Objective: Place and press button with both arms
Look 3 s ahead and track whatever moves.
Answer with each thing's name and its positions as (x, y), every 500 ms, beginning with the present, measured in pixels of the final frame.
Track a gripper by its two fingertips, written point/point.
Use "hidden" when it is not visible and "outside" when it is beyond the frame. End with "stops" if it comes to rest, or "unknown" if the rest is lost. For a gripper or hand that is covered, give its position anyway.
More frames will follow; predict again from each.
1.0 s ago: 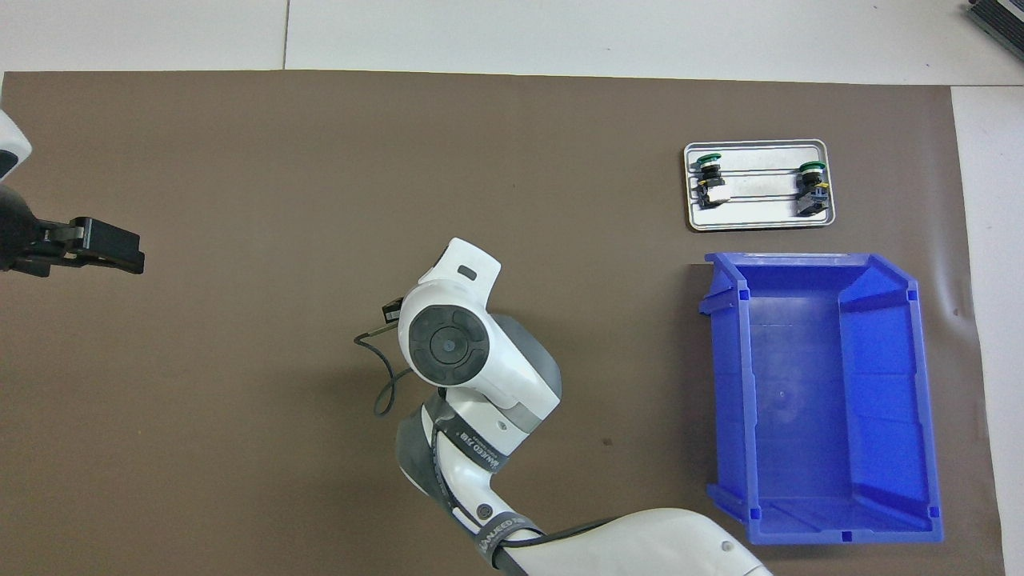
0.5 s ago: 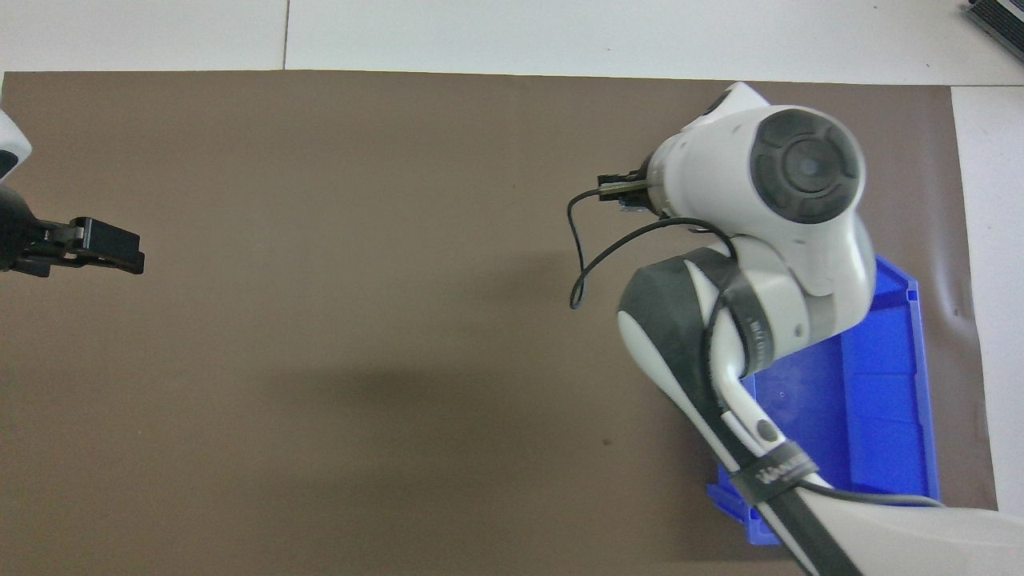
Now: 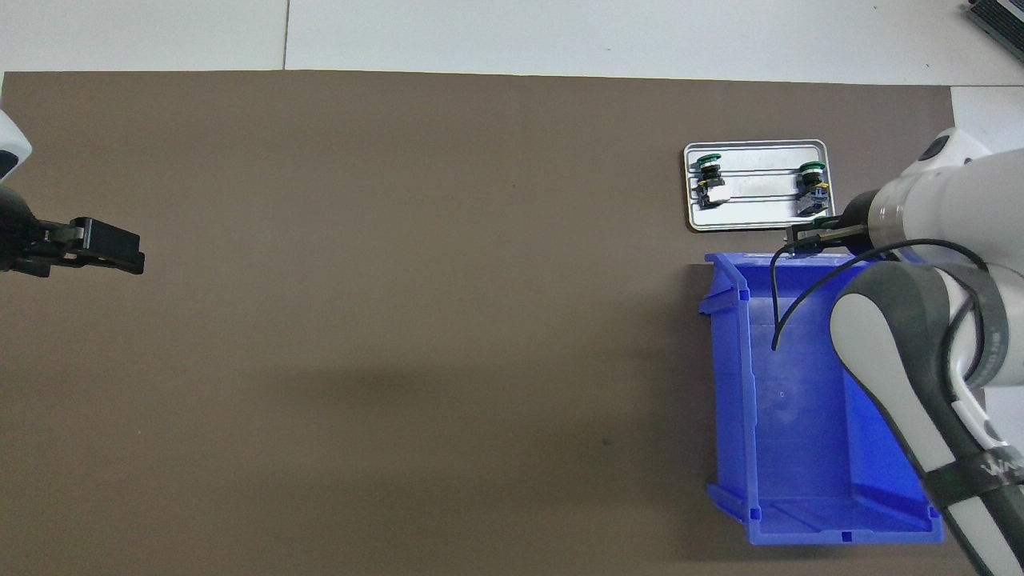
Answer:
robot's right gripper: (819, 232)/(790, 236) (801, 299)/(776, 303) (798, 315)/(773, 318) (815, 308)/(767, 312) (871, 270)/(806, 266) (989, 272)/(905, 262) (1010, 296)/(921, 285)

